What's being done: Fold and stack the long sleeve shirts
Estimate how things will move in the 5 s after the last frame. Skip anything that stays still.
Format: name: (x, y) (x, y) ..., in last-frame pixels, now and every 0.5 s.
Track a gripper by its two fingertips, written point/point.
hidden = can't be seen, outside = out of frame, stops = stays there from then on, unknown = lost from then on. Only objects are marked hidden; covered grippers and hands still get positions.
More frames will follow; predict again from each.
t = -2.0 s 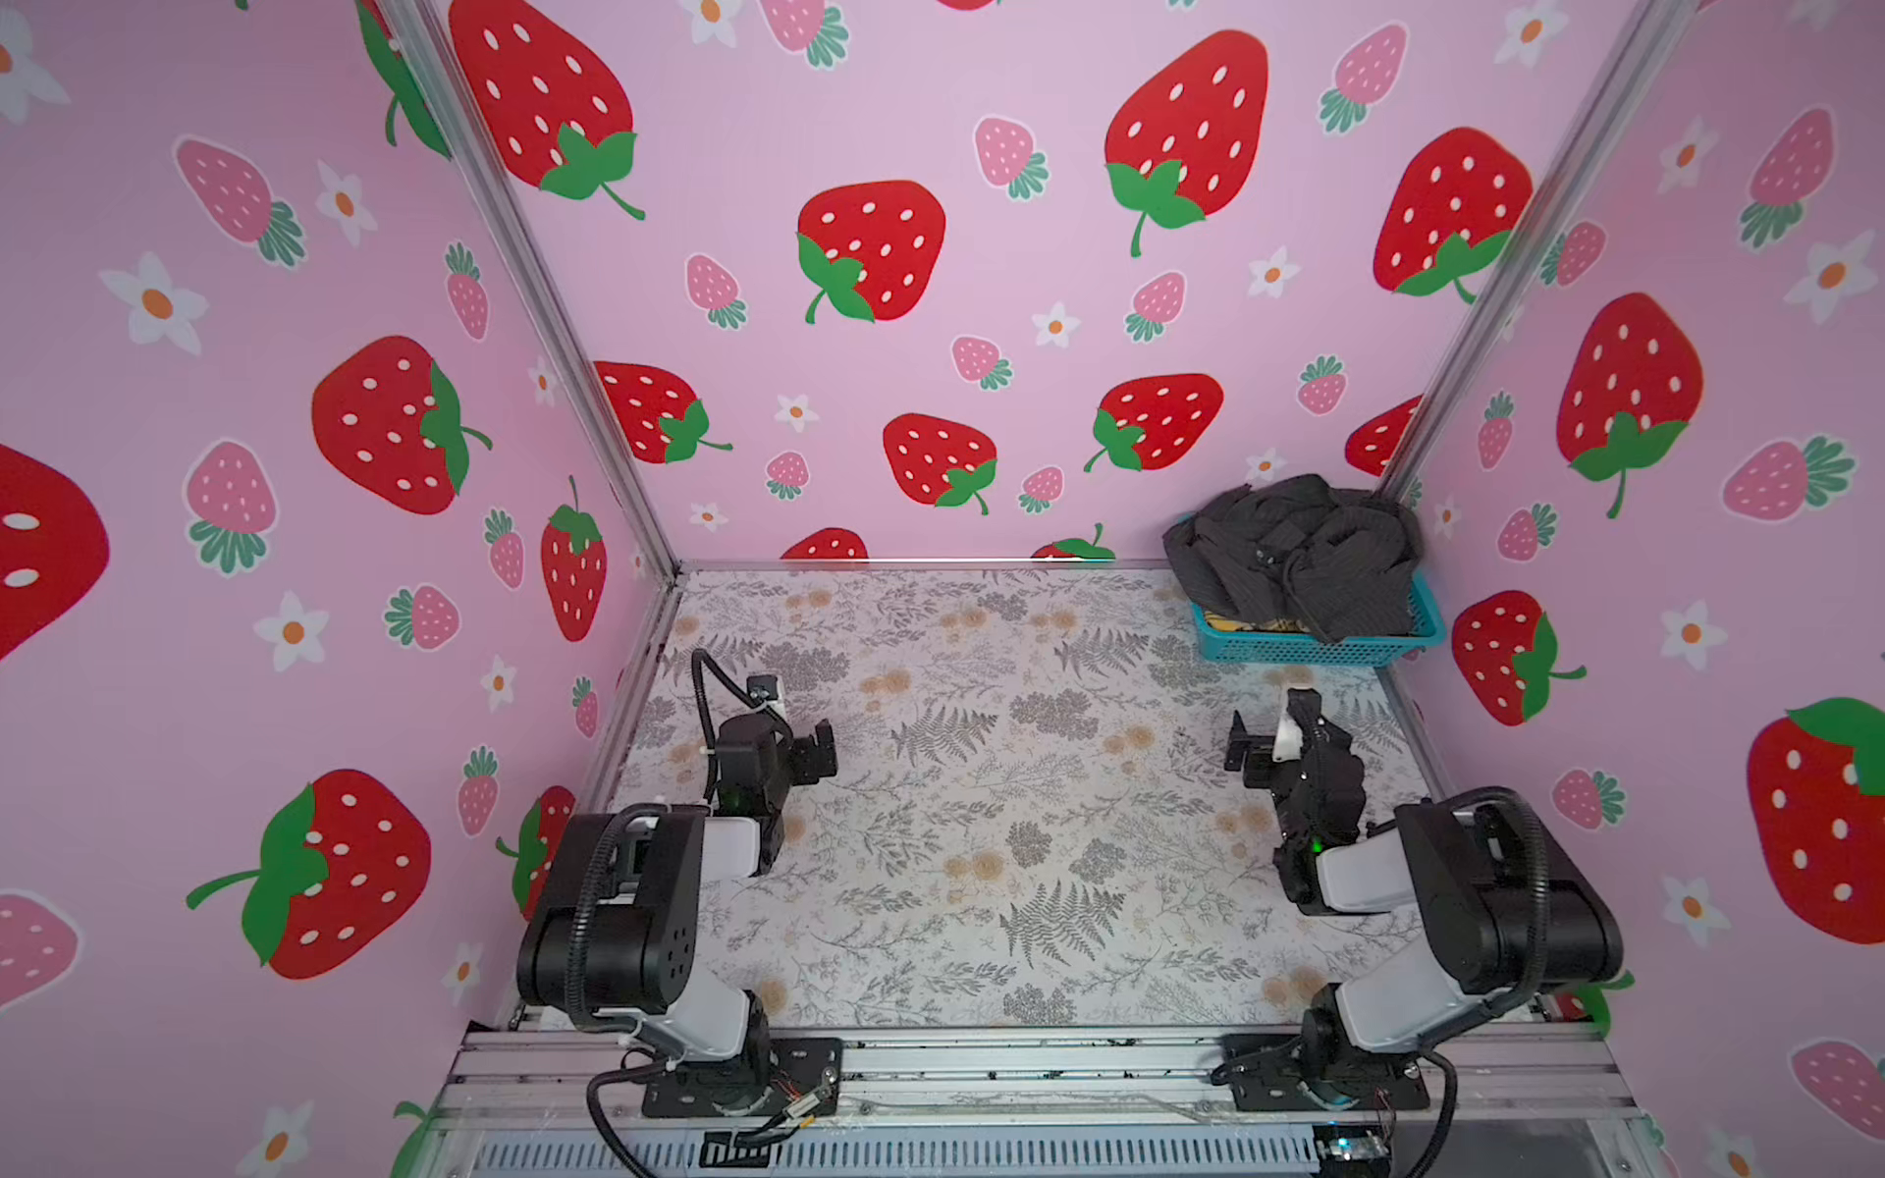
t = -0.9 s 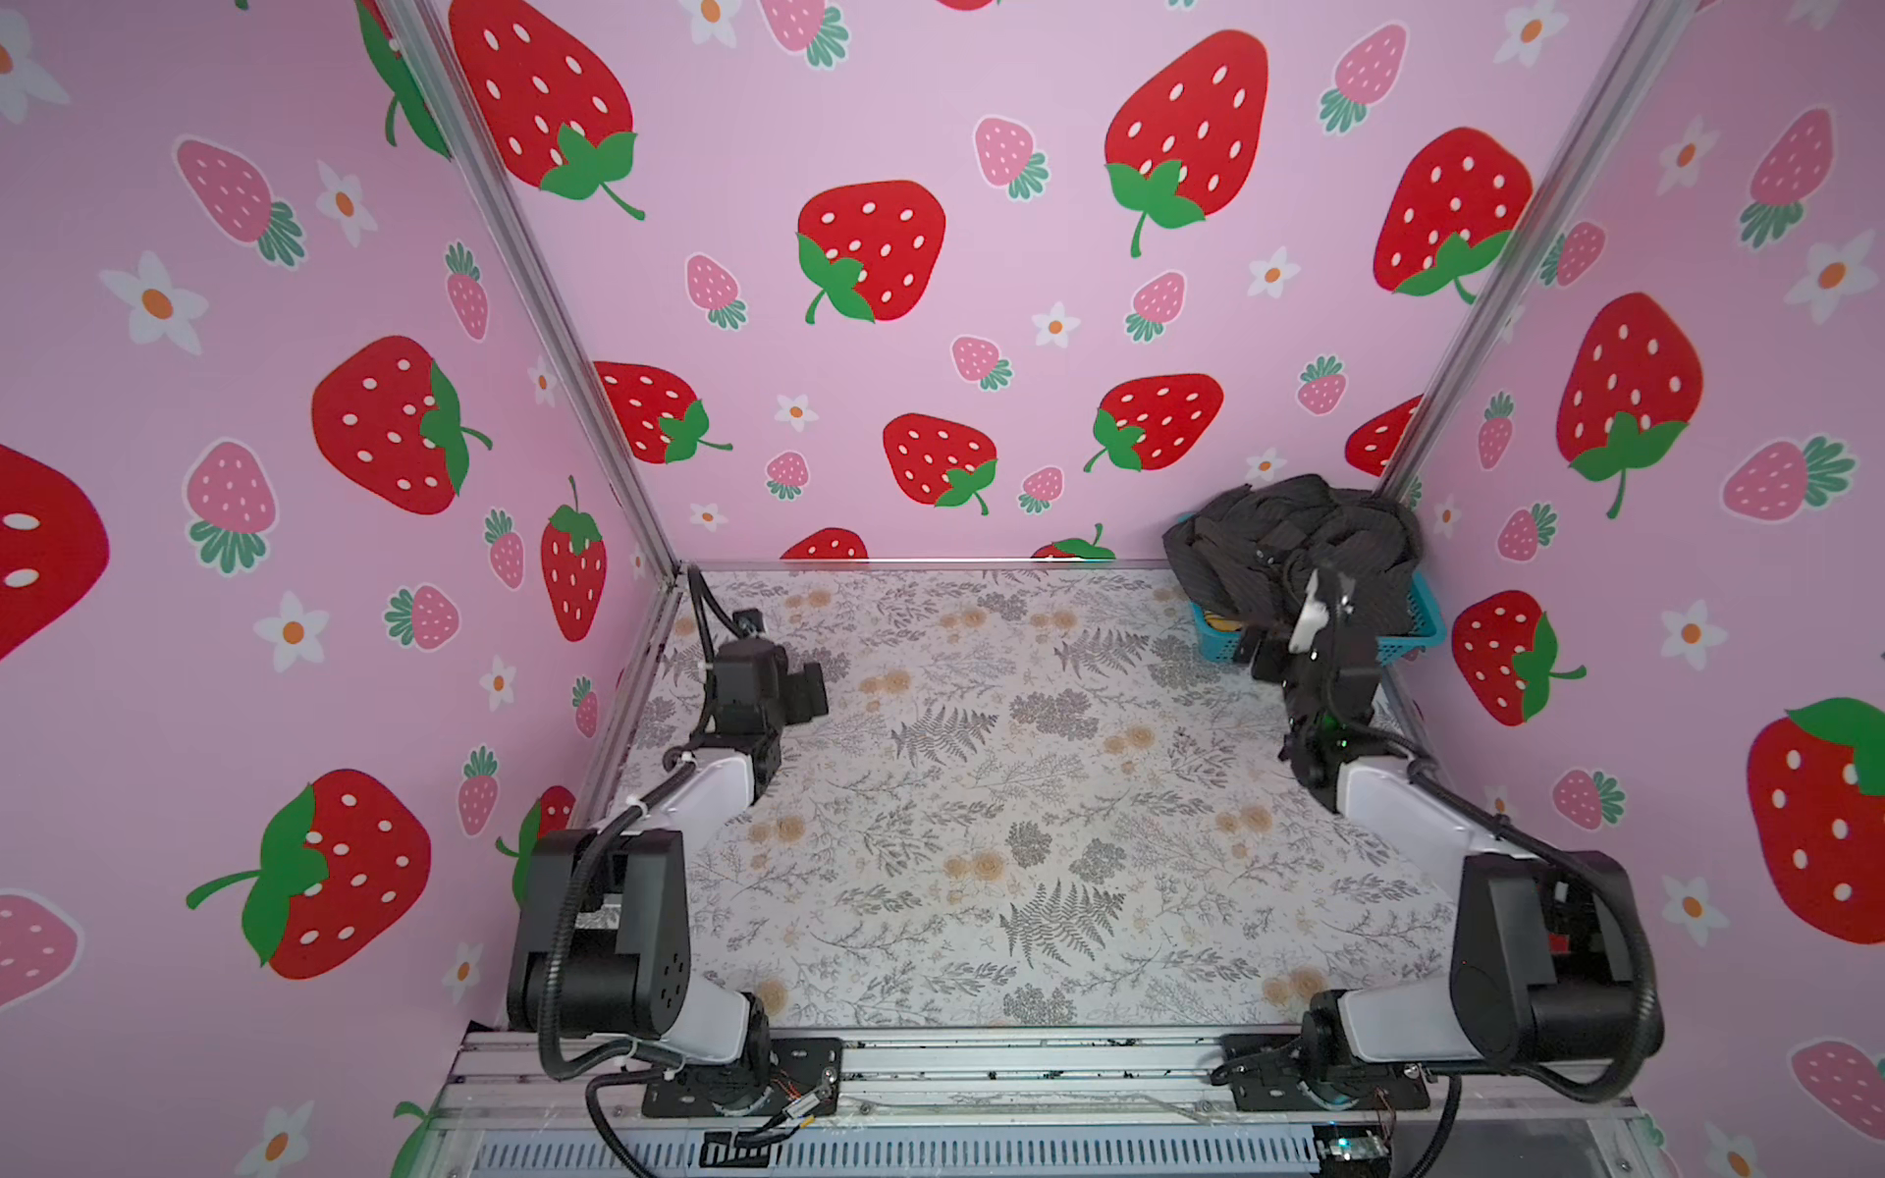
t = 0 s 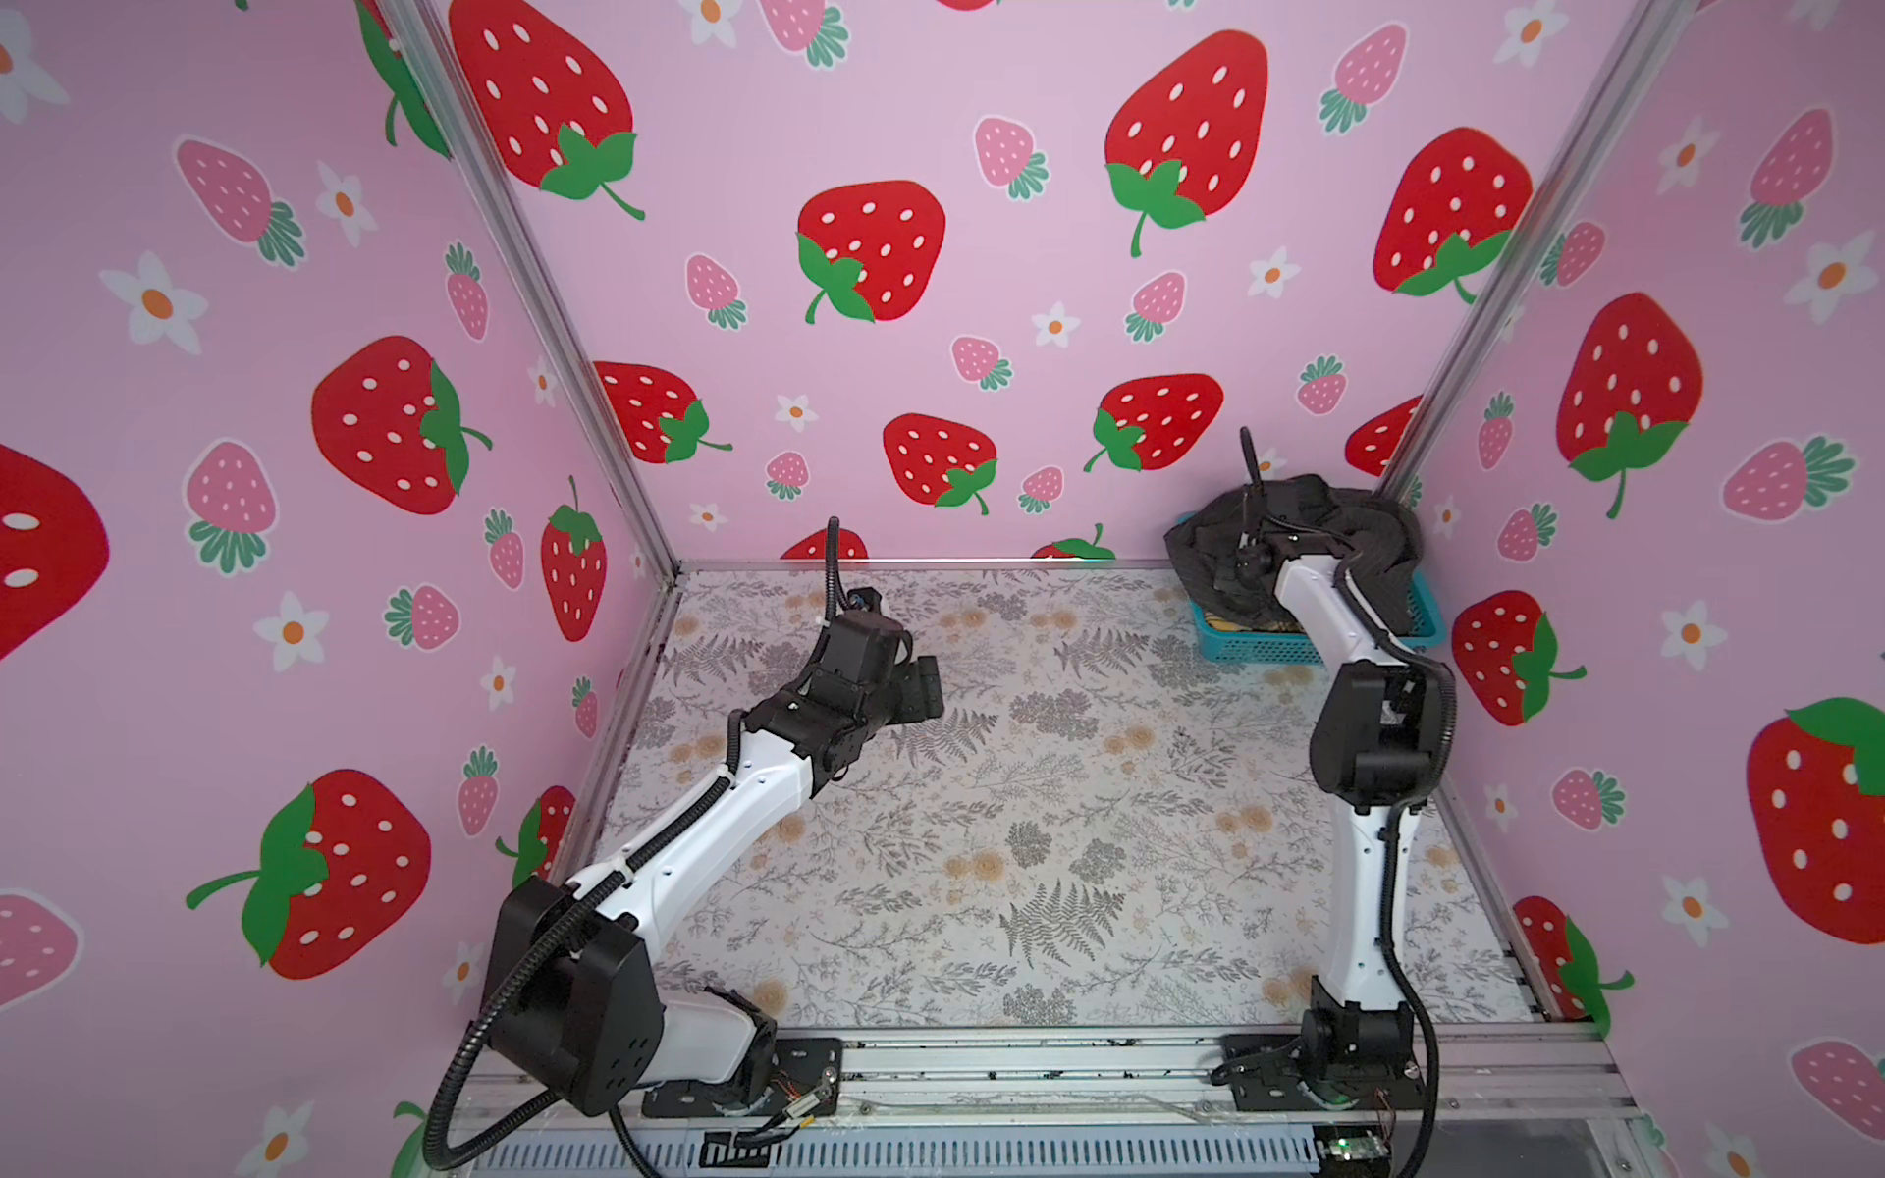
dark grey long sleeve shirt: (1296, 554) (1272, 512) (1066, 604) (956, 790) (948, 795) (944, 796) (949, 801) (985, 813) (995, 816) (987, 766) (754, 618)
robot's left gripper: (873, 680)/(936, 673) (867, 654)/(927, 641) (786, 681)/(851, 655) (788, 756)/(849, 729) (773, 798)/(832, 764) (773, 812)/(831, 776) (823, 784)/(879, 739) (873, 768)/(930, 730) (915, 721)/(960, 700) (841, 615)/(842, 614) (437, 465)/(437, 463)
robot's right gripper: (1238, 574)/(1249, 575) (1201, 458)/(1205, 457) (1016, 511)/(1019, 510) (1054, 747)/(1111, 738) (1012, 697)/(1063, 680) (978, 720)/(997, 712) (1032, 674)/(1034, 673) (1181, 742)/(1182, 742) (1183, 737)/(1185, 737) (1149, 647)/(1151, 647) (946, 552)/(948, 551)

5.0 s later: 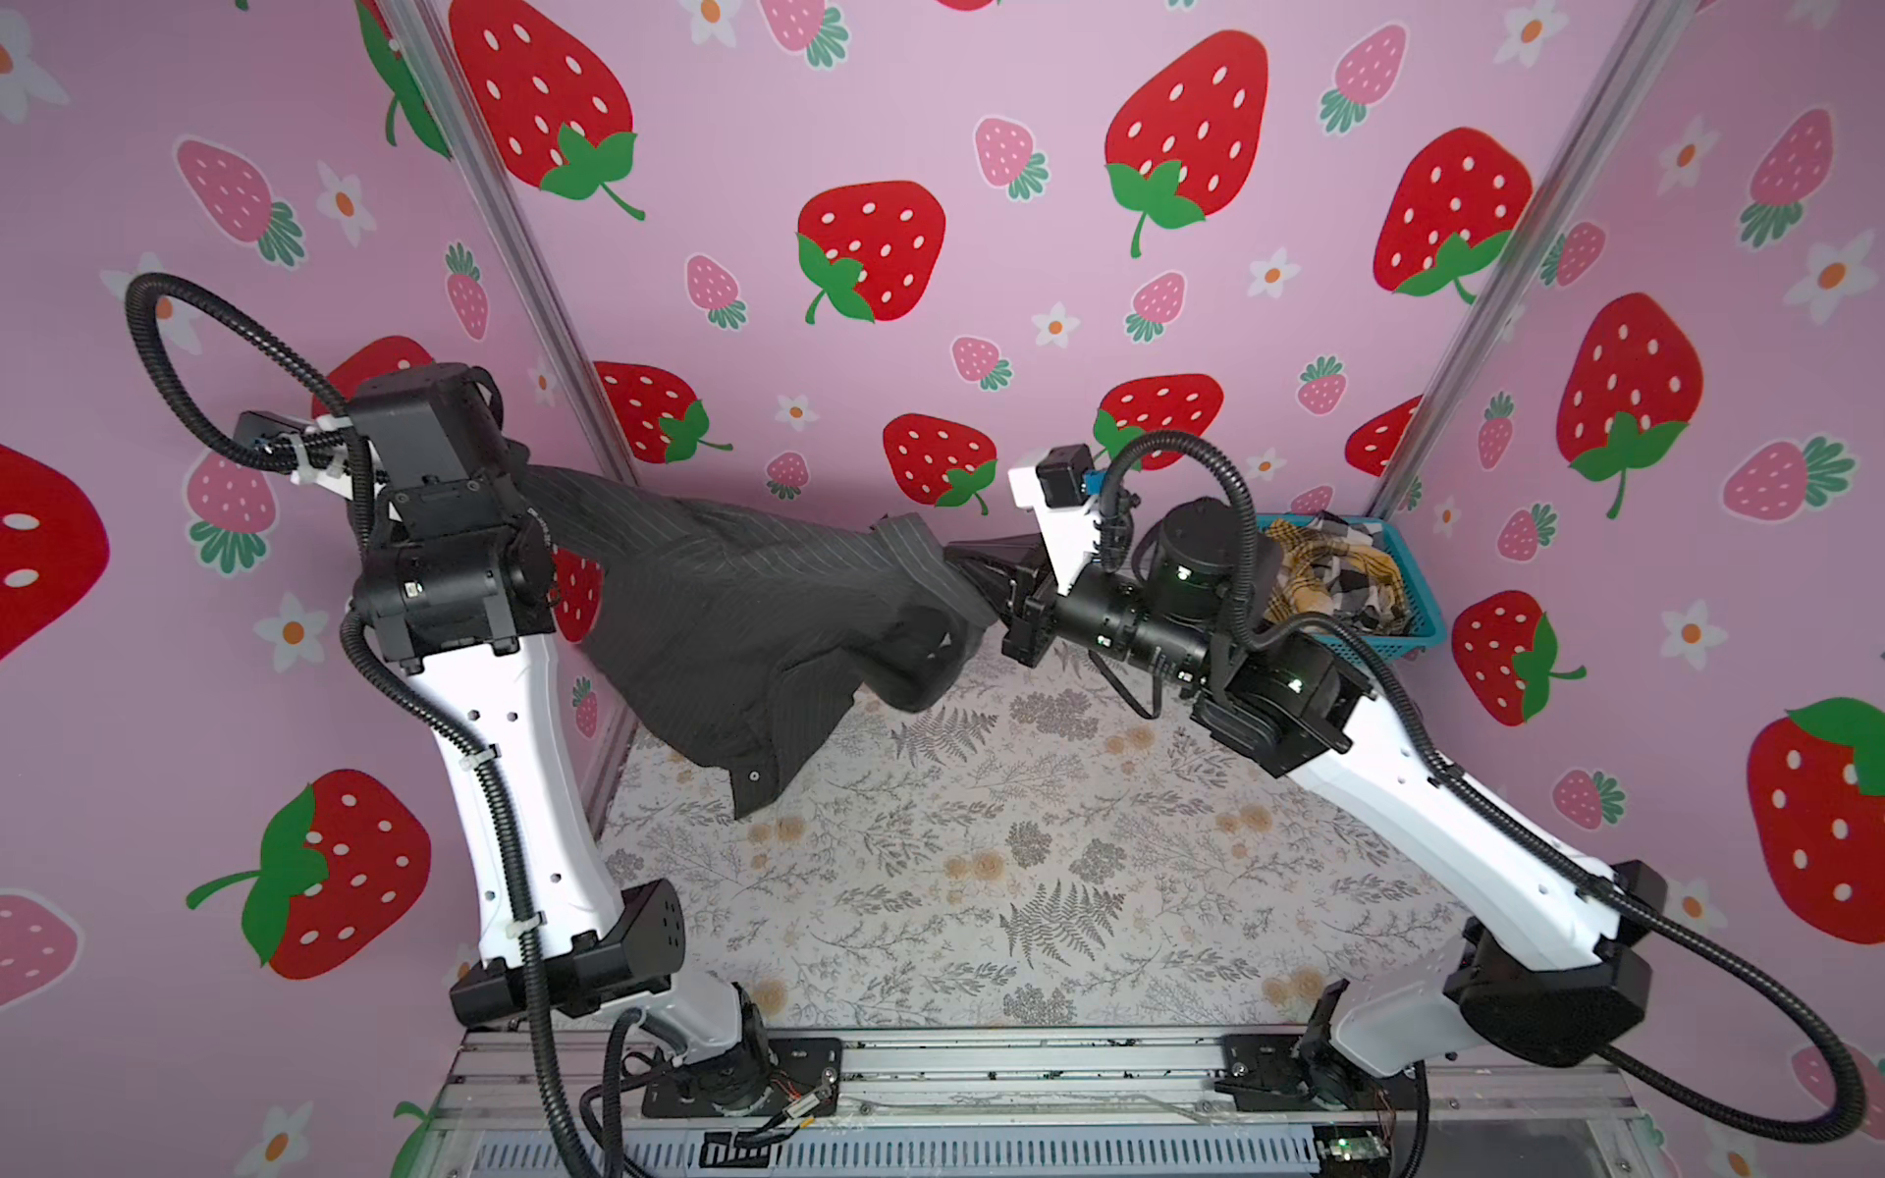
dark grey long sleeve shirt: (754, 618) (846, 666) (972, 751) (970, 736) (964, 730) (959, 703) (970, 701) (972, 698) (969, 701) (975, 706) (990, 702)
robot's left gripper: (437, 465)/(437, 463) (554, 410)/(555, 408) (957, 584)/(1007, 561) (752, 671)/(797, 641) (777, 791)/(810, 759) (778, 727)/(811, 693) (740, 755)/(765, 722) (699, 808)/(719, 772) (705, 812)/(724, 779) (714, 773)/(734, 739) (771, 797)/(805, 749)
robot's right gripper: (946, 552)/(948, 551) (968, 548)/(969, 547) (1181, 677)/(1214, 690) (1097, 705)/(1137, 705) (1019, 768)/(1054, 761) (1056, 698)/(1096, 694) (822, 812)/(860, 769) (779, 844)/(813, 804) (795, 847)/(796, 845) (838, 805)/(839, 804) (976, 818)/(977, 817)

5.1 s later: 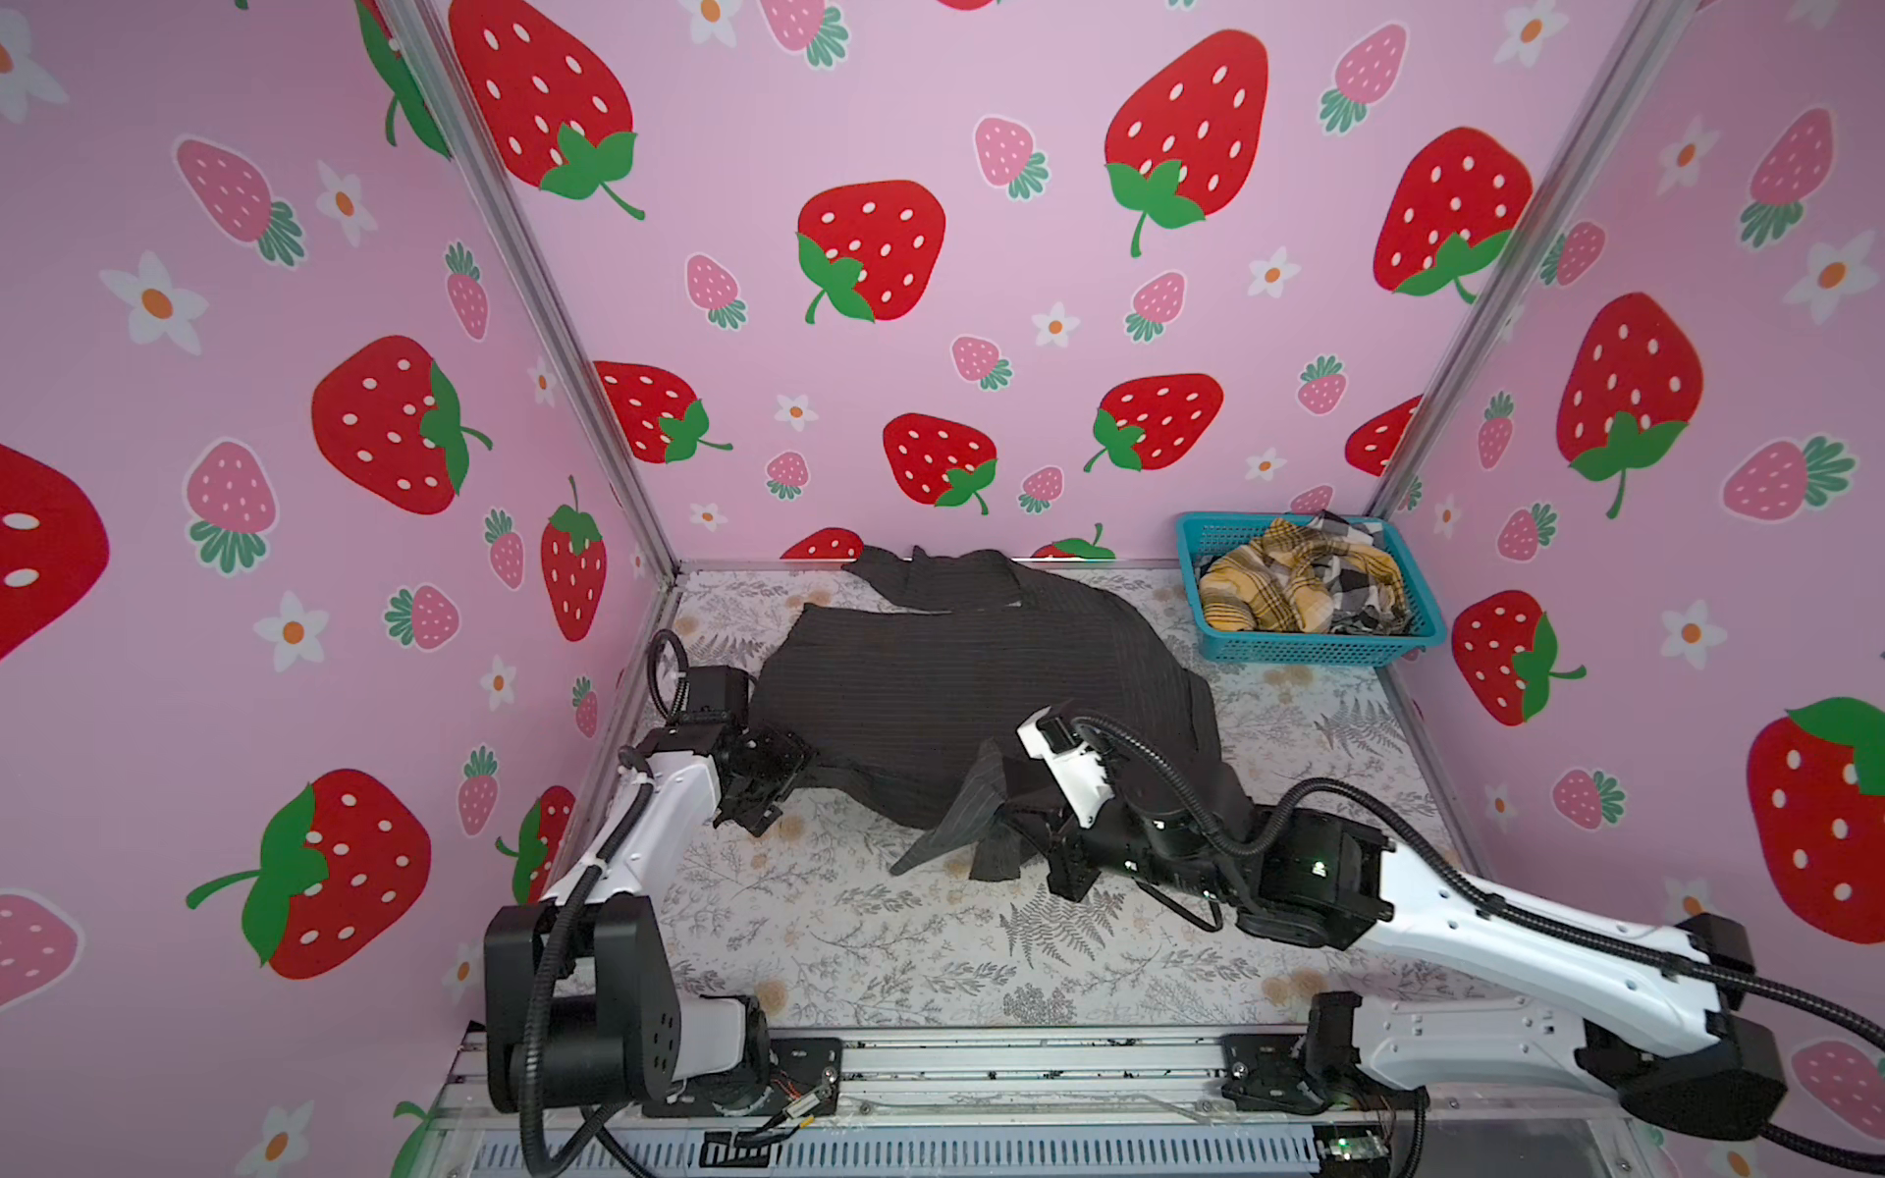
dark grey long sleeve shirt: (993, 701) (993, 701) (999, 731) (981, 749) (968, 734) (963, 713) (958, 711) stops
robot's left gripper: (780, 807)/(814, 760) (803, 775)/(804, 774) (791, 900)/(792, 899) (792, 883)/(792, 882) (784, 843)/(784, 843) (775, 798)/(775, 797) (773, 791)/(774, 790) (775, 771)/(776, 771) stops
robot's right gripper: (1001, 807)/(1002, 806) (1201, 728)/(1202, 728) (1293, 756)/(1294, 756) (1227, 706)/(1228, 706) (1072, 643)/(1073, 642) (981, 575)/(982, 574) (936, 567)/(937, 567) (928, 594)/(987, 579) (1046, 725)/(1084, 714) (995, 739)/(1037, 729) (986, 728)/(986, 728)

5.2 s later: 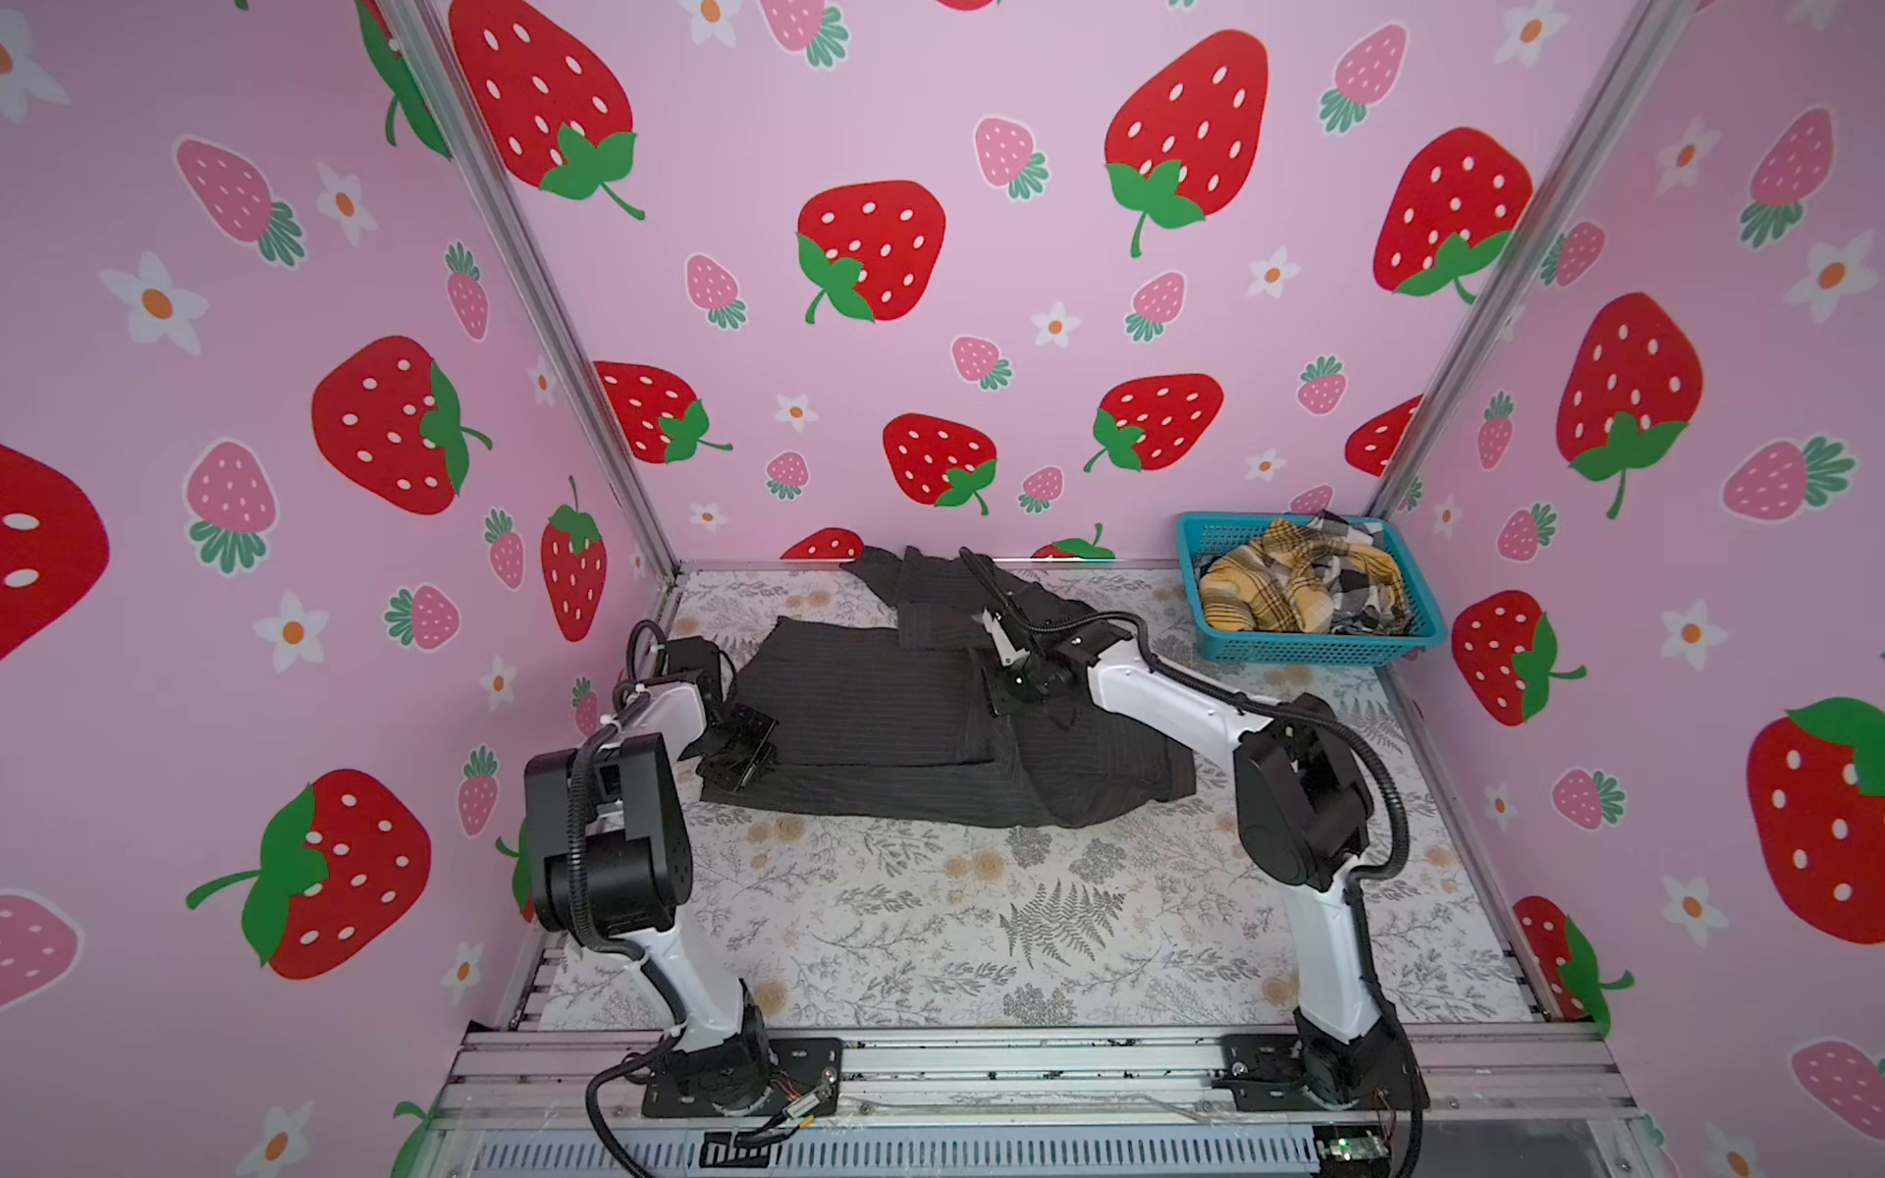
robot's left gripper: (775, 765)/(775, 764) (760, 770)/(777, 744) (729, 732)/(740, 717) (761, 773)/(761, 772) (750, 835)/(750, 834) (740, 737)/(756, 718) (803, 758)/(810, 750) (818, 708)/(840, 684) (795, 725)/(822, 698) (884, 681)/(920, 667) (863, 691)/(902, 683)
robot's right gripper: (993, 692)/(995, 692) (958, 680)/(993, 667) (1034, 696)/(1079, 684) (1085, 763)/(1110, 761) (1108, 789)/(1137, 787) (984, 653)/(1030, 638) (974, 663)/(997, 655) (971, 632)/(972, 632) (879, 811)/(920, 780) (1037, 683)/(1073, 682) (1058, 740)/(1094, 740)

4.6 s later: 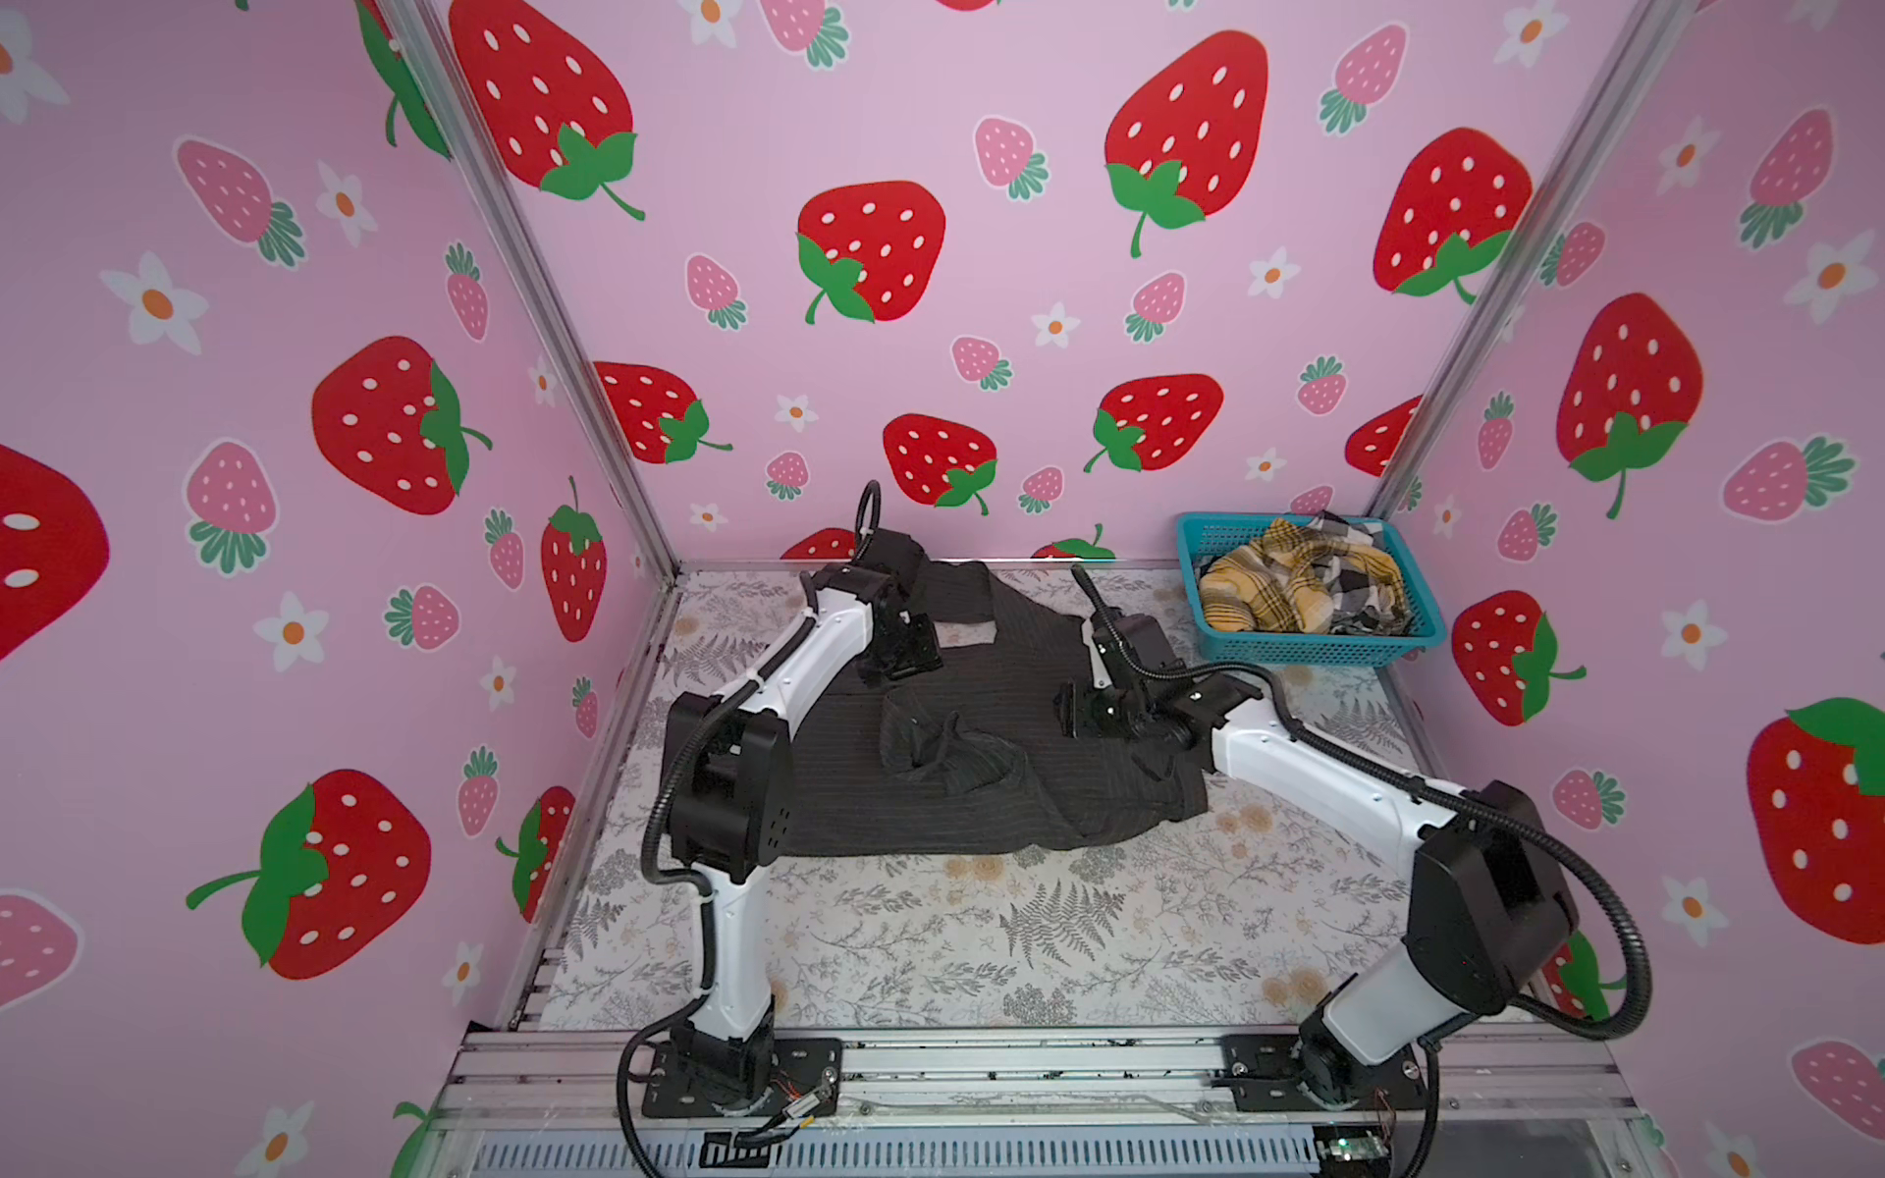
robot's left gripper: (897, 676)/(934, 664) (858, 691)/(896, 683) (903, 706)/(904, 705) (893, 592)/(893, 591) (842, 660)/(842, 660) (858, 645)/(859, 644) (858, 637)/(859, 637) (902, 579)/(902, 578) (881, 610)/(882, 610) (877, 618)/(878, 617) (877, 625)/(878, 625)
robot's right gripper: (1052, 706)/(1087, 706) (1059, 743)/(1095, 743) (1071, 762)/(1106, 763) (1091, 812)/(1109, 814) (1096, 812)/(1120, 814) (1062, 736)/(1098, 737) (1042, 734)/(1088, 730) (998, 774)/(1052, 759) (1008, 749)/(1062, 739) stops

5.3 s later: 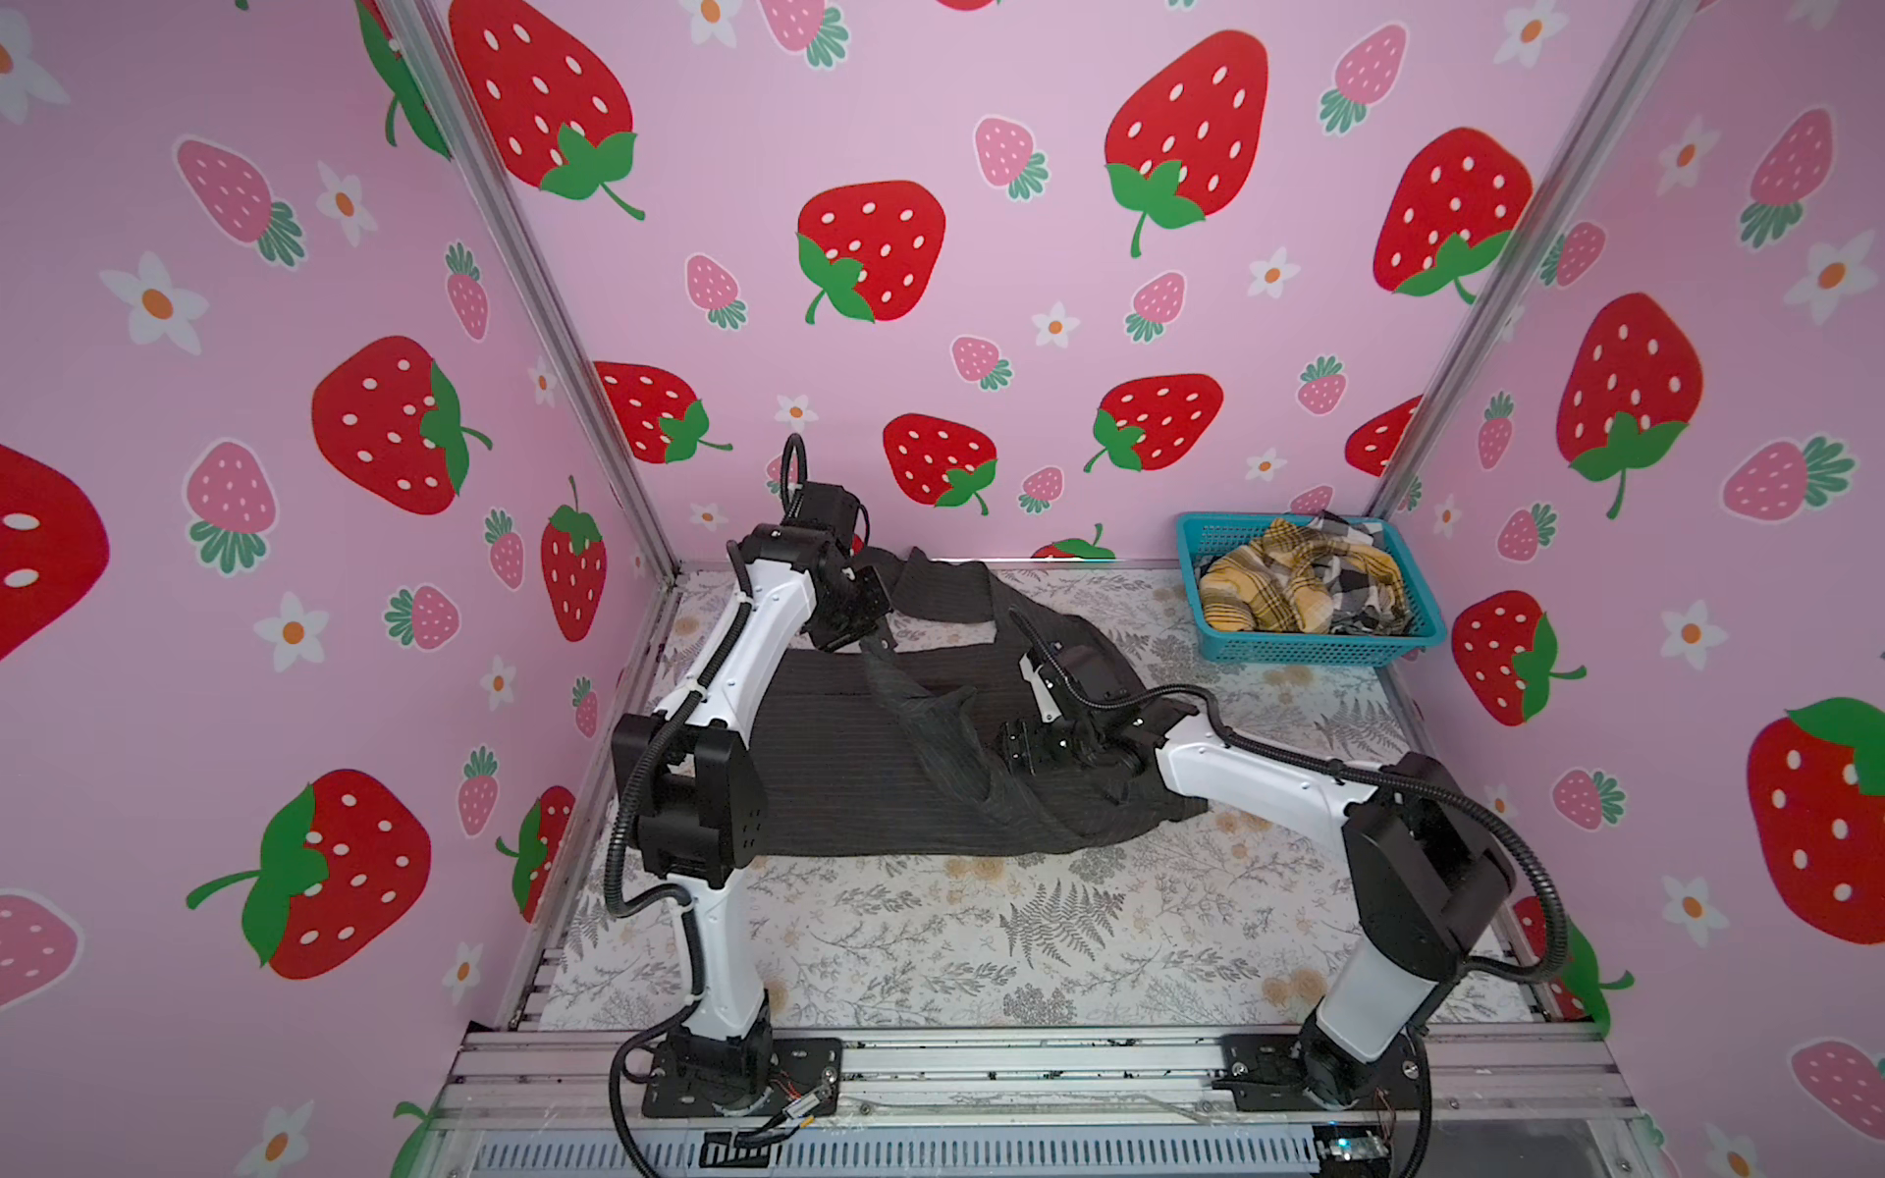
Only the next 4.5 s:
robot's left gripper: (875, 629)/(876, 628) (889, 602)/(890, 601) (898, 572)/(898, 572) (904, 646)/(905, 645) (951, 626)/(952, 626) (936, 635)/(967, 635) (812, 605)/(860, 569) (942, 589)/(970, 557) (979, 589)/(985, 575) (985, 604)/(994, 589)
robot's right gripper: (998, 744)/(1049, 732) (1001, 712)/(1049, 701) (999, 731)/(1046, 719) (958, 650)/(1001, 636) (928, 601)/(964, 601) (946, 608)/(948, 608) (1007, 595)/(1008, 595) (989, 626)/(988, 626) stops

